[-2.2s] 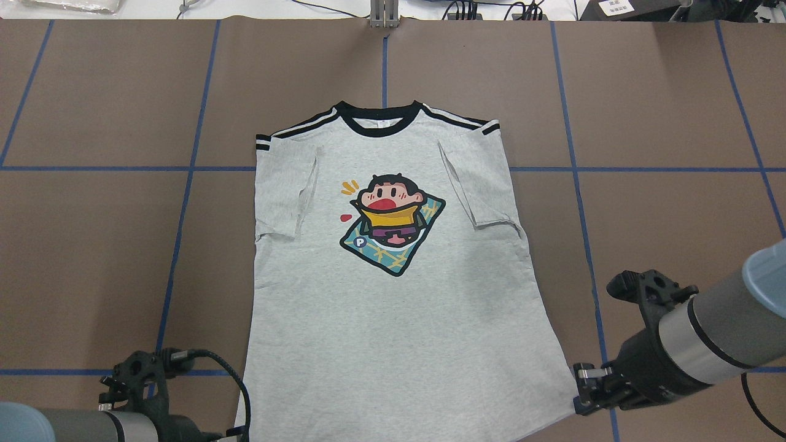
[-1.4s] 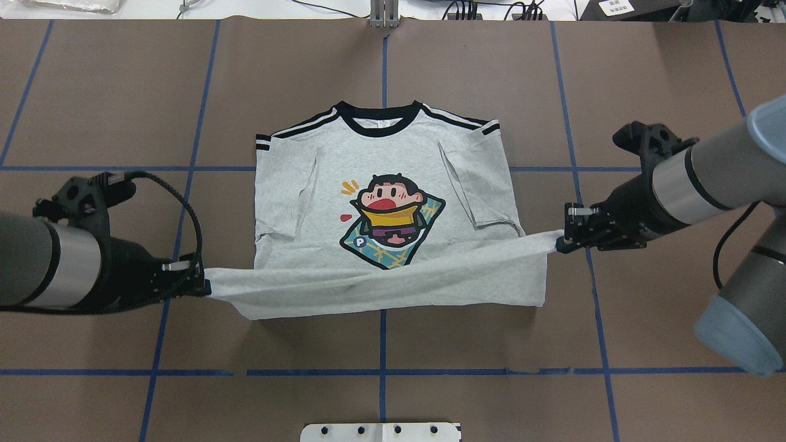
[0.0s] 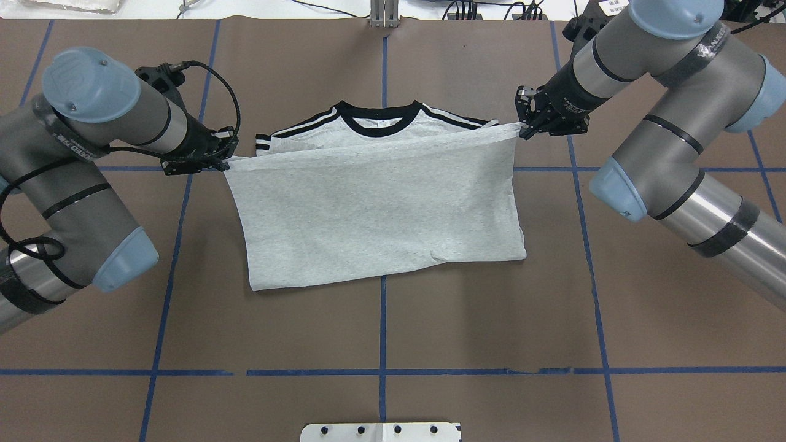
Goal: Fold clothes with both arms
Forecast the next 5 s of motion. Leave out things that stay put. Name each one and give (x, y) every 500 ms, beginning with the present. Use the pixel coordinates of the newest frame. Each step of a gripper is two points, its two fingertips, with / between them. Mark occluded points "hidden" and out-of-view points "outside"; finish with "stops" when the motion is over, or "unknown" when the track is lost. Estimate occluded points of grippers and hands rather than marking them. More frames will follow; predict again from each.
robot's left gripper: (224, 167)/(225, 166) (236, 151)/(238, 151) (248, 134)/(249, 133) (240, 124)/(241, 124) (243, 122)/(244, 122) (247, 122)/(248, 121) (237, 128)/(254, 117) (220, 129)/(258, 106) stops
robot's right gripper: (522, 135)/(523, 135) (523, 131)/(524, 132) (511, 126)/(512, 126) (504, 120)/(505, 121) (503, 117)/(504, 117) (497, 113)/(498, 114) (489, 107)/(515, 118) (491, 125)/(534, 140) (497, 183)/(540, 198) (488, 215)/(530, 228) (487, 236)/(525, 246)

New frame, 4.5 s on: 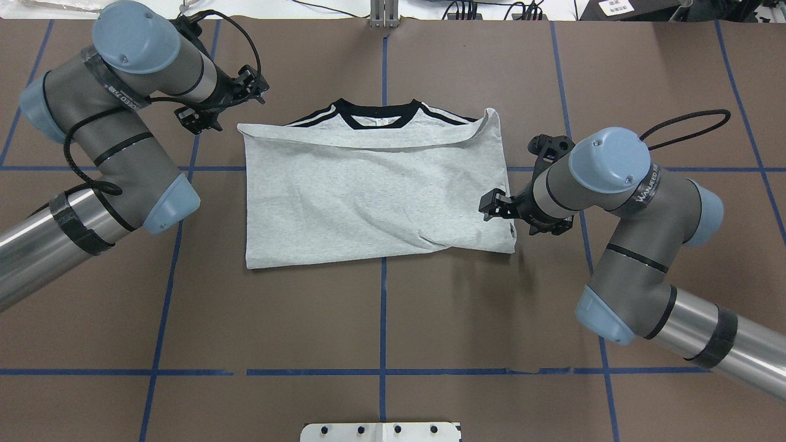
grey printed T-shirt: (376, 189) (376, 189) (376, 189) (376, 189) (401, 204) (429, 222) (464, 285) (475, 303) stops
robot's left gripper: (221, 126)/(260, 101) (219, 127)/(259, 102) (220, 127)/(259, 103) (219, 128)/(258, 104) (218, 128)/(257, 104) (219, 129)/(258, 105) (219, 131)/(258, 107) (219, 133)/(259, 109) (246, 162)/(286, 139) (294, 262)/(332, 233) (312, 312)/(346, 284)
robot's right gripper: (488, 216)/(529, 229) (487, 236)/(525, 246) (494, 243)/(520, 250) (505, 247)/(507, 247) (536, 242)/(537, 242) (569, 281)/(570, 281) (587, 395)/(589, 395) outside (530, 335)/(579, 342) (536, 254)/(584, 268) (535, 245)/(584, 260)

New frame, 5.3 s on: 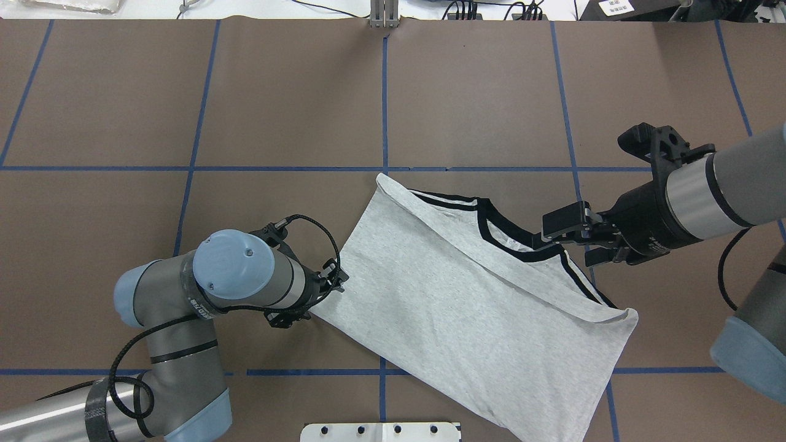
grey printed T-shirt: (476, 304) (476, 304) (476, 304) (455, 299) (404, 272) (375, 234) (365, 211) stops
robot's left gripper: (309, 312)/(340, 288) (310, 312)/(337, 290) (323, 300)/(325, 299) (306, 283)/(306, 282) (277, 194)/(278, 194) (295, 116)/(296, 116) (303, 85)/(304, 85) (262, 59)/(288, 47) (192, 56)/(233, 43) (175, 64)/(218, 50) (176, 69)/(219, 56)
robot's right gripper: (534, 245)/(582, 260) (534, 245)/(582, 260) (535, 244)/(583, 259) (533, 241)/(581, 256) (529, 237)/(577, 252) (527, 231)/(575, 246) (527, 227)/(575, 243) (508, 218)/(555, 233) (478, 217)/(526, 229) (418, 250)/(469, 254) (396, 292)/(441, 283)

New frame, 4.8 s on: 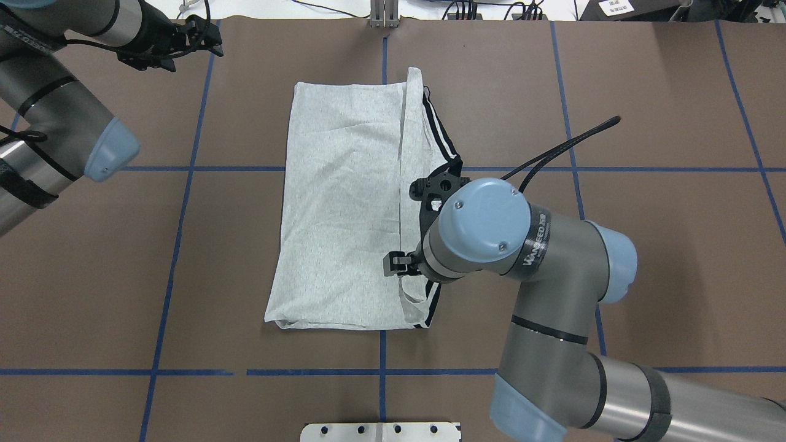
grey printed T-shirt: (362, 206) (362, 206) (362, 206) (362, 206) (368, 211) (375, 217) stops
robot's right gripper: (399, 278)/(448, 273) (400, 300)/(435, 288) (407, 304)/(430, 293) (415, 301)/(421, 298) (434, 301)/(436, 300) (465, 316)/(466, 315) (449, 312)/(477, 302) (418, 263)/(463, 247) (414, 240)/(456, 221) (421, 240)/(462, 221) (426, 243)/(466, 224)

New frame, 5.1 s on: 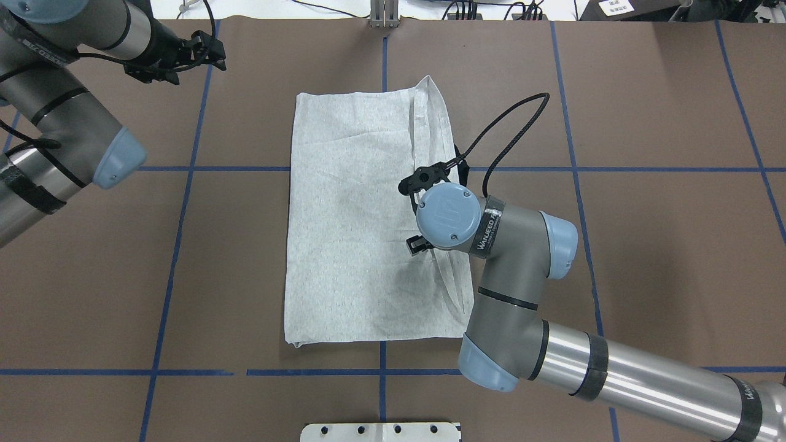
robot's left gripper: (180, 79)/(222, 67) (180, 79)/(223, 67) (181, 78)/(224, 66) (186, 84)/(229, 71) (190, 85)/(232, 73) (188, 86)/(231, 74) (187, 88)/(229, 76) (187, 89)/(229, 77) (190, 87)/(231, 75) (195, 87)/(237, 75) (232, 146)/(273, 128)
robot's right gripper: (427, 244)/(467, 225) (429, 244)/(468, 225) (432, 243)/(471, 224) (448, 233)/(487, 212) (463, 225)/(503, 205) (439, 196)/(480, 177) (410, 171)/(449, 153) (425, 164)/(463, 146) (467, 162)/(504, 144) (477, 152)/(517, 135) (472, 150)/(516, 140)

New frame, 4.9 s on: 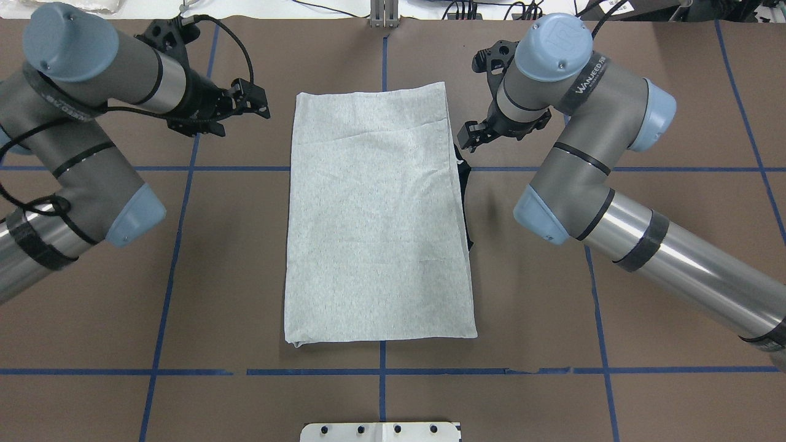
robot's left gripper: (226, 131)/(267, 115) (267, 241)/(307, 217) (279, 320)/(317, 293) (280, 344)/(315, 317) (284, 346)/(314, 322) (284, 345)/(311, 324) (293, 340)/(308, 328) (295, 337)/(304, 330) (300, 332)/(301, 332) stops
robot's right gripper: (472, 149)/(515, 137) (474, 169)/(520, 166) (464, 185)/(512, 185) (462, 187)/(510, 188) (463, 188)/(511, 188) (464, 188)/(512, 189) (466, 190)/(514, 190) (466, 191)/(514, 192) (447, 217)/(495, 222) (420, 272)/(468, 288) (417, 318)/(461, 343)

